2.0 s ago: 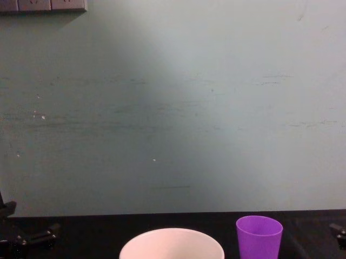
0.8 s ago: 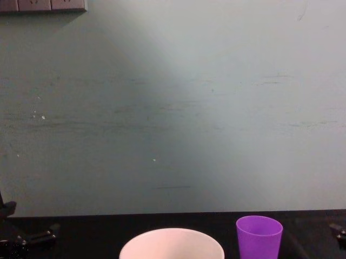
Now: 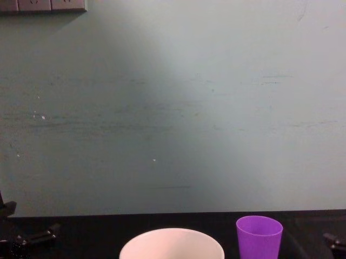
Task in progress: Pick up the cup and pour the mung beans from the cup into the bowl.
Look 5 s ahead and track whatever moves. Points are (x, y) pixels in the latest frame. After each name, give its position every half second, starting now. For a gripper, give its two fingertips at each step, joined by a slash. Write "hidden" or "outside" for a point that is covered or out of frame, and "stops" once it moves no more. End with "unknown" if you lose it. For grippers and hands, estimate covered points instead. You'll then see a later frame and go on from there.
purple plastic cup: (259, 248) (259, 248) (259, 248) (259, 248) (259, 248) (259, 248) (259, 248) (259, 248) (259, 248) (259, 241) (265, 221)
robot's right gripper: (328, 240)/outside outside/(342, 231) (271, 256)/(308, 233) (256, 255)/(289, 234) (249, 255)/(280, 234) (243, 254)/(273, 233) (237, 250)/(267, 229) (235, 251)/(265, 230) (233, 250)/(263, 229) (236, 244)/(258, 229) (242, 214)/(266, 201)

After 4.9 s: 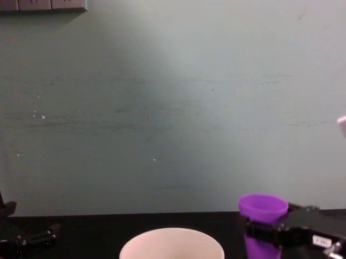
purple plastic cup: (263, 228) (272, 193) (272, 183) stops
robot's right gripper: (240, 223)/(263, 210) (248, 182)/(273, 173) (247, 171)/(273, 162) stops

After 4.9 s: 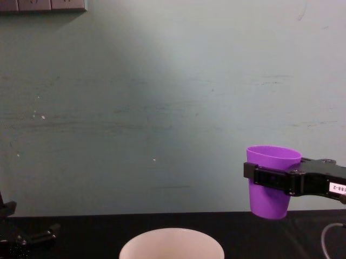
purple plastic cup: (272, 181) (272, 181) (270, 181) (264, 183) (243, 191) (231, 196) (222, 201) (215, 207) (211, 212) (209, 214) (205, 215)
robot's right gripper: (247, 171)/(272, 162) (247, 171)/(272, 162) (247, 171)/(272, 162) (240, 174)/(265, 162) (220, 196)/(240, 170) (209, 209)/(223, 174) (204, 218)/(213, 179) (198, 226)/(201, 185) (197, 230)/(195, 189) (199, 235)/(192, 194) (196, 234)/(187, 194)

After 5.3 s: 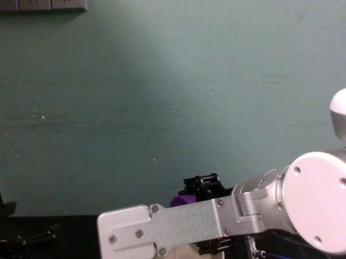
purple plastic cup: (202, 215) (197, 213) (194, 212) (193, 212) (194, 212) (194, 213) (194, 213) (193, 212) (194, 202) (197, 187) (210, 170)
robot's right gripper: (194, 235)/(185, 195) (192, 236)/(180, 196) (189, 235)/(176, 195) (190, 236)/(176, 197) (190, 236)/(176, 197) (192, 237)/(176, 198) (193, 236)/(175, 199) (192, 232)/(169, 198) (193, 231)/(168, 199) (190, 213)/(175, 174) (198, 192)/(192, 151)

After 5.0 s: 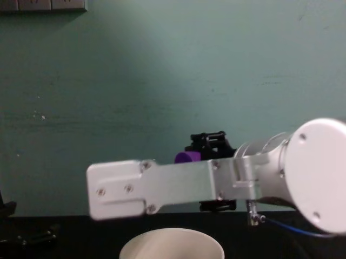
purple plastic cup: (210, 170) (239, 162) (259, 163) (269, 170) (268, 187) (270, 209) (272, 225) (274, 242) (276, 255) stops
robot's right gripper: (198, 192)/(192, 151) (228, 178)/(228, 137) (242, 176)/(251, 137) (250, 180)/(268, 146) (245, 191)/(267, 163) (246, 207)/(270, 190) (253, 228)/(277, 217) (253, 242)/(276, 229) (251, 246)/(280, 229) (252, 211)/(285, 193) (295, 166)/(334, 150)

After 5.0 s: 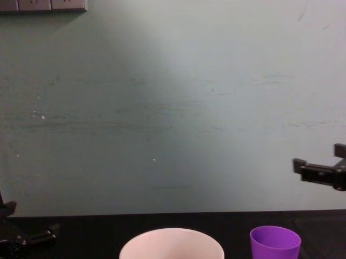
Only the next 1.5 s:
robot's right gripper: (295, 166)/(334, 150) (325, 206)/outside (328, 225)/outside (328, 223)/outside

